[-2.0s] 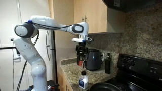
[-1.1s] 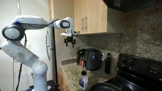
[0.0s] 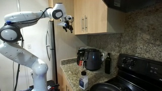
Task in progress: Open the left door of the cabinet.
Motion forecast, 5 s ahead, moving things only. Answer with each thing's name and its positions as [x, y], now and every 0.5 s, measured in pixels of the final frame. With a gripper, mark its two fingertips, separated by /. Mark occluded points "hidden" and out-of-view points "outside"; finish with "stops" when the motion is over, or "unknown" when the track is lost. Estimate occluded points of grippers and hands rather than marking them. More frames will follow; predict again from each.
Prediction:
light wooden cabinet door: [79, 17] [79, 17] [79, 17] [79, 17] [79, 17] [79, 17] [79, 17] [78, 17] [77, 17] [76, 17] [75, 17]
gripper: [72, 33]/[67, 32] [77, 27]/[73, 26] [81, 26]/[77, 25] [84, 26]/[80, 25] [83, 26]/[81, 26] [83, 26]/[82, 26] [82, 27]/[81, 27] [80, 27]/[79, 26] [77, 26]/[76, 26] [76, 26]/[75, 26] [74, 26]/[73, 26]

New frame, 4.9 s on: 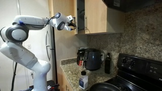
light wooden cabinet door: [76, 17] [73, 17] [70, 17] [68, 17] [68, 17] [68, 17] [68, 17] [68, 17] [68, 17] [67, 17] [66, 17]
gripper: [75, 26]/[74, 26] [71, 26]/[70, 26] [65, 26]/[64, 26] [61, 27]/[60, 27] [55, 30]/[53, 30] [58, 25]/[53, 26] [56, 14]/[51, 17] [68, 19]/[63, 20] [70, 23]/[65, 24] [69, 26]/[64, 27] [62, 29]/[57, 28]

